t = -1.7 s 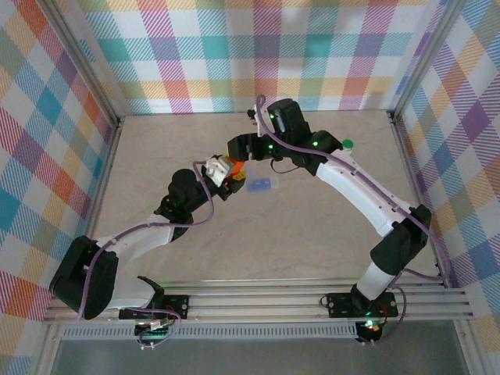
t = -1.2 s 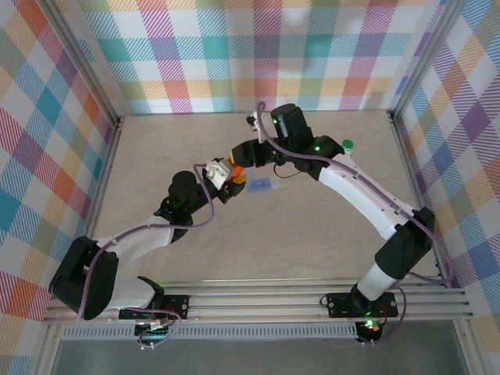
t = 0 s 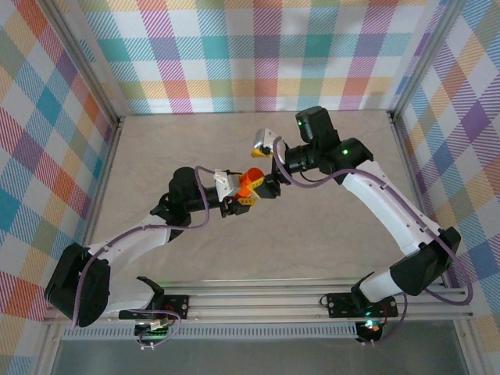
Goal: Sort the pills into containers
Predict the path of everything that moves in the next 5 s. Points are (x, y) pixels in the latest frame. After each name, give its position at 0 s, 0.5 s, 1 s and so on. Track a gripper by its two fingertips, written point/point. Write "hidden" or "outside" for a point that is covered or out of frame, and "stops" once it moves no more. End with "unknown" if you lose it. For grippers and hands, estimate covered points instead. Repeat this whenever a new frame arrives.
orange pill bottle: (245, 186) (241, 174) (239, 170) (238, 170) (246, 183) (247, 184) (237, 170) (241, 178) (241, 183) (241, 187) (241, 188)
orange bottle cap: (255, 177) (248, 162) (244, 158) (243, 158) (256, 171) (264, 163) (284, 167) (294, 191) (295, 189) stops
robot's left gripper: (252, 183)/(256, 198) (240, 170)/(250, 182) (234, 164)/(245, 175) (234, 163)/(245, 174) (251, 177)/(257, 193) (249, 182)/(255, 196) (235, 172)/(245, 183) (233, 181)/(241, 192) (234, 187)/(241, 199) (229, 188)/(234, 200) (229, 188)/(233, 200)
robot's right gripper: (250, 186)/(253, 156) (239, 143)/(259, 138) (233, 149)/(251, 148) (234, 153)/(243, 152) (251, 181)/(251, 168) (259, 173)/(259, 158) (275, 172)/(283, 163) (285, 192)/(294, 187) (286, 187)/(296, 182) stops

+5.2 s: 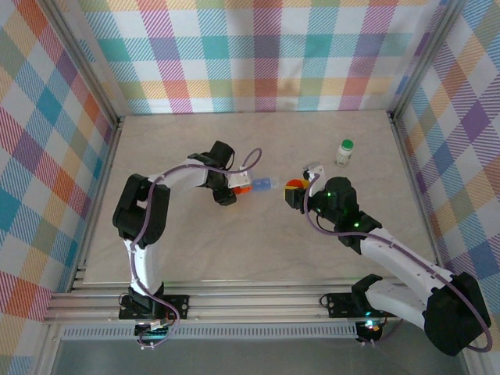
orange pill bottle: (241, 187) (240, 185) (239, 183) (241, 182) (242, 181) (243, 180) (243, 179) (244, 179) stops
robot's left gripper: (227, 188)/(231, 200) (226, 182)/(230, 194) (226, 181)/(228, 193) (225, 178)/(226, 191) (227, 174)/(226, 187) (227, 173)/(225, 186) (228, 172)/(228, 185) (226, 168)/(224, 181) (230, 169)/(227, 182) stops

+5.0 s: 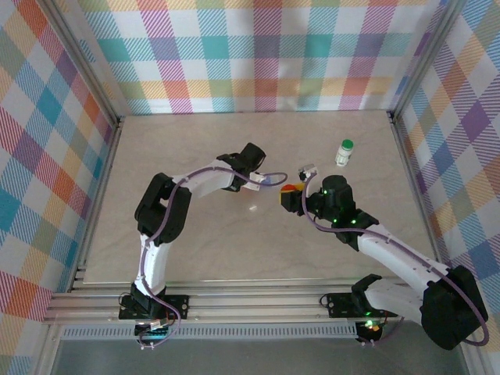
orange pill bottle: (248, 179) (244, 177) (247, 179) (248, 179) (246, 179) (245, 181) (241, 173) (247, 178) (250, 194) (250, 202) (245, 199)
orange bottle cap: (289, 191) (287, 192) (287, 191) (287, 191) (287, 191) (287, 191) (283, 184) (267, 166) (259, 185) (260, 194) (256, 190)
robot's left gripper: (231, 169)/(228, 182) (228, 166)/(227, 180) (230, 171)/(227, 184) (231, 169)/(228, 182) (231, 170)/(229, 184) (228, 176)/(230, 189) (236, 174)/(245, 186) (252, 176)/(258, 191) (259, 192)/(262, 208) (259, 200)/(259, 217) (254, 193)/(255, 209)
robot's right gripper: (280, 193)/(289, 188) (279, 194)/(288, 190) (278, 193)/(287, 189) (278, 193)/(286, 189) (278, 193)/(286, 189) (278, 193)/(286, 189) (274, 187)/(281, 181) (260, 174)/(264, 162) (252, 194)/(253, 181) (259, 209)/(256, 194) (251, 199)/(250, 185)

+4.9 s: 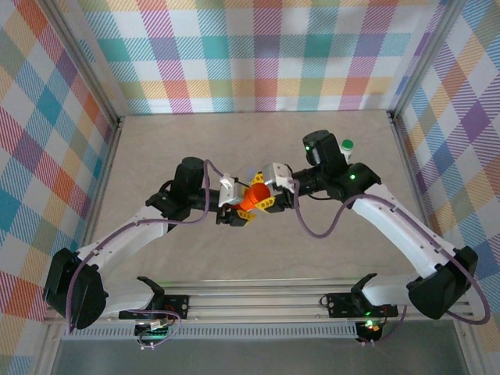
orange pill bottle: (247, 202) (239, 187) (242, 183) (245, 180) (253, 186) (262, 193) (258, 190) (256, 188) (255, 186) (259, 190) (259, 191)
orange bottle cap: (259, 193) (246, 176) (247, 173) (250, 172) (261, 179) (273, 187) (270, 182) (267, 180) (265, 178) (270, 183) (270, 185)
robot's left gripper: (257, 198)/(256, 215) (241, 185)/(247, 199) (235, 178)/(244, 192) (241, 176)/(249, 189) (264, 186)/(268, 203) (266, 188)/(270, 205) (260, 183)/(265, 198) (260, 184)/(265, 200) (260, 184)/(264, 200) (262, 187)/(266, 203) (262, 187)/(266, 204)
robot's right gripper: (255, 206)/(252, 192) (239, 181)/(244, 175) (239, 169)/(247, 171) (246, 165)/(254, 168) (252, 158)/(265, 161) (276, 140)/(291, 142) (272, 184)/(279, 168) (267, 185)/(272, 168) (261, 176)/(269, 163) (267, 160)/(280, 153) (271, 178)/(277, 156)

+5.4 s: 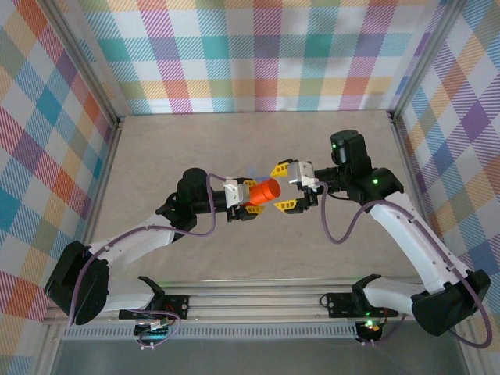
orange bottle cap: (270, 189) (271, 189) (267, 182) (273, 186) (266, 178) (268, 186) (264, 179) (264, 179) (265, 181) (266, 184) (266, 188)
robot's left gripper: (262, 190)/(264, 207) (263, 191)/(265, 208) (259, 187)/(263, 203) (263, 185)/(268, 201) (260, 180)/(265, 196) (264, 188)/(267, 204) (263, 187)/(266, 203) (258, 183)/(263, 198) (259, 183)/(264, 199) (263, 188)/(266, 205) (266, 191)/(267, 208)
robot's right gripper: (275, 203)/(272, 177) (273, 200)/(269, 179) (266, 189)/(267, 179) (261, 166)/(268, 166) (267, 163)/(282, 150) (262, 197)/(264, 175) (260, 192)/(261, 179) (254, 177)/(258, 170) (260, 165)/(268, 165) (266, 186)/(272, 168) (265, 198)/(264, 175)

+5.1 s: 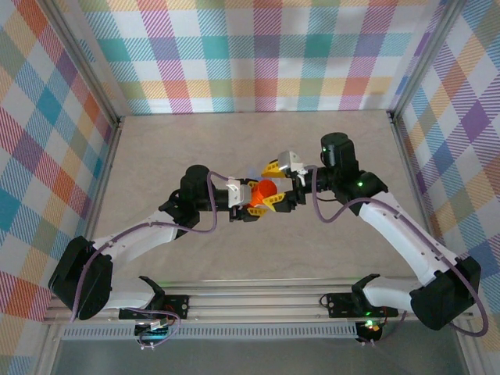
orange pill bottle: (259, 195) (258, 195) (257, 196) (256, 196) (256, 195) (257, 191) (255, 183) (255, 185) (252, 180) (252, 180) (254, 186)
orange bottle cap: (266, 189) (265, 189) (263, 190) (262, 190) (262, 188) (262, 184) (259, 175) (259, 177) (256, 173) (255, 173) (259, 178)
robot's left gripper: (266, 192)/(267, 209) (266, 192)/(267, 209) (266, 192)/(267, 208) (264, 194)/(266, 211) (265, 191)/(267, 208) (267, 188)/(268, 205) (263, 178)/(267, 194) (264, 182)/(267, 198) (264, 181)/(266, 197) (262, 179)/(266, 196) (265, 185)/(267, 202)
robot's right gripper: (264, 200)/(263, 177) (262, 198)/(259, 180) (258, 190)/(258, 187) (261, 178)/(265, 165) (264, 207)/(262, 183) (253, 201)/(251, 186) (255, 189)/(254, 181) (251, 195)/(249, 177) (250, 188)/(249, 183) (250, 188)/(249, 176) (249, 197)/(246, 179)

